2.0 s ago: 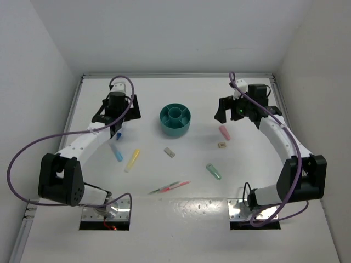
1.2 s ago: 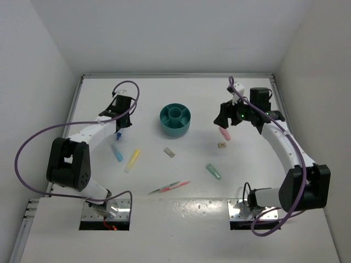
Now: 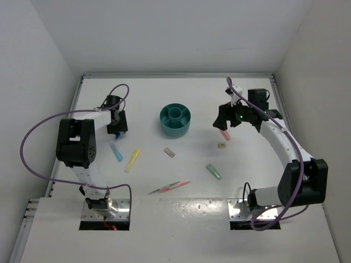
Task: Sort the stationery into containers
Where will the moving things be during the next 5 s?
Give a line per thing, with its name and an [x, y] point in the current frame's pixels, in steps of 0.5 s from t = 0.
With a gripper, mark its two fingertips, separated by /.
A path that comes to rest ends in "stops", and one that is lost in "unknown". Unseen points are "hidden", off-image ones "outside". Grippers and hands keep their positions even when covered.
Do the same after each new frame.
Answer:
clear bottle with blue cap: [120, 129] [127, 119] [147, 97] [161, 106] [160, 115] [161, 119] [161, 110] [161, 113] [162, 116] stops
robot's left gripper: [116, 133]/[124, 132] [125, 128]/[131, 127] [152, 101]/[155, 98] [161, 112]/[164, 109] [159, 122]/[163, 119] [160, 125]/[164, 122] [159, 117]/[164, 114] [159, 120]/[163, 117] [160, 123]/[165, 120] stops
robot's right gripper: [214, 124]/[225, 118] [214, 124]/[224, 118] [218, 123]/[218, 123] stops

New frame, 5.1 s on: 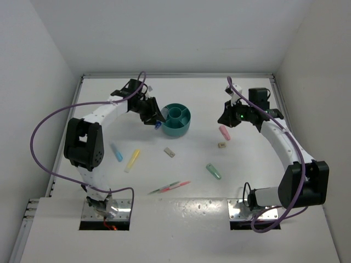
pink tube: [225, 133] [225, 133] [225, 133] [225, 133] [225, 133] [225, 133] [225, 133] [223, 132] [200, 102] [179, 93] [174, 98]
robot's left gripper: [160, 124]/[165, 122] [160, 125]/[166, 122] [158, 122]/[169, 116] [152, 113]/[158, 112] [129, 138]/[139, 136] [126, 135]/[140, 133] [126, 135]/[140, 132] [126, 134]/[140, 132] [125, 134]/[139, 132] stops
robot's right gripper: [218, 121]/[219, 121] [218, 121]/[219, 120] [218, 121]/[219, 120] [218, 123]/[219, 122] [224, 134]/[233, 128] [222, 130]/[231, 125] [220, 132]/[227, 128] [219, 132]/[222, 130] [195, 85]/[197, 83] [175, 92]/[177, 91] [173, 97]/[174, 96]

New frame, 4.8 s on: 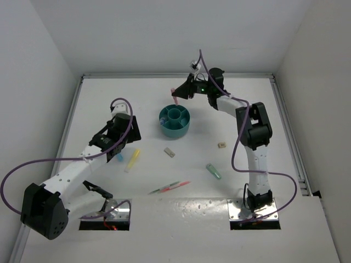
robot's left gripper: [123, 134]/[137, 132] [120, 135]/[135, 132] [112, 144]/[127, 139] [116, 144]/[121, 142] [136, 142]/[151, 145] [146, 143]/[160, 148] stops
robot's right gripper: [173, 94]/[174, 92] [172, 100]/[174, 98] [173, 99]/[174, 97] [178, 92]/[185, 82] [209, 150]/[213, 135] [217, 168]/[218, 163] [210, 173]/[216, 161] [209, 171]/[214, 162] [211, 170]/[213, 166] [197, 116]/[200, 112] [178, 89]/[182, 86]

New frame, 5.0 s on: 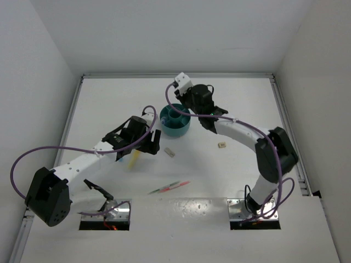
translucent green tube: hidden hidden [173, 97] [173, 103] [171, 107] stops
yellow highlighter: [132, 161] [132, 161] [132, 161] [132, 161] [132, 161] [132, 161] [132, 161] [134, 161] [142, 141] [162, 105] [176, 102]
robot's left gripper: [146, 143]/[159, 148] [146, 143]/[159, 148] [146, 143]/[159, 148] [146, 143]/[159, 148] [145, 143]/[157, 146] [136, 141]/[142, 141] [129, 151]/[143, 152] [133, 152]/[141, 153] [139, 133]/[143, 134] [163, 90]/[167, 90] [175, 88]/[178, 88]
robot's right gripper: [180, 93]/[184, 90] [174, 86]/[178, 84] [171, 95]/[174, 92] [170, 101]/[175, 98] [170, 104]/[177, 98] [179, 98]/[187, 88] [193, 129]/[194, 126] [195, 130]/[196, 127] [195, 133]/[201, 121] [203, 127]/[203, 126] [204, 127]/[204, 126]

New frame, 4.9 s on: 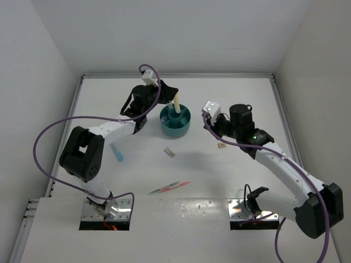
yellow highlighter: [177, 102] [176, 103] [175, 107] [175, 114] [172, 114] [172, 114] [174, 112] stops
blue highlighter: [116, 152] [116, 152] [116, 152] [116, 152] [116, 152] [116, 152] [116, 152] [119, 151] [134, 134] [159, 112] [173, 103]
robot's left gripper: [174, 89]/[177, 89] [175, 90]/[178, 90] [174, 97]/[178, 97] [171, 97]/[181, 99] [131, 93]/[142, 84] [107, 147]/[114, 140] [111, 149]/[118, 142] [112, 150]/[117, 144] [117, 144]/[120, 141] [156, 99]/[159, 99] [174, 95]/[178, 95]
robot's right gripper: [204, 126]/[204, 126] [204, 126]/[204, 126] [203, 128]/[206, 122] [203, 128]/[207, 122] stops

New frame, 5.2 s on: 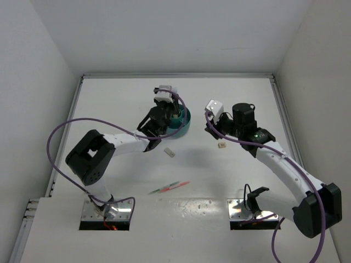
blue highlighter: [175, 101] [174, 102] [173, 109] hidden [173, 112] stops
robot's left gripper: [173, 94]/[177, 94] [173, 95]/[177, 96] [171, 106]/[175, 106] [165, 105]/[179, 105] [170, 86]/[170, 86] [148, 139]/[165, 137] [148, 143]/[164, 143] [149, 144]/[165, 144] [149, 144]/[165, 144] [146, 146]/[161, 146] [145, 147]/[161, 146]
robot's right gripper: [205, 128]/[209, 122] [205, 129]/[209, 123] [205, 129]/[209, 123] [205, 129]/[209, 123] [209, 128]/[211, 126] [211, 139]/[220, 130] [218, 142]/[226, 137] [219, 146]/[228, 142] [223, 146]/[224, 145] [199, 114]/[201, 111] [187, 115]/[189, 113]

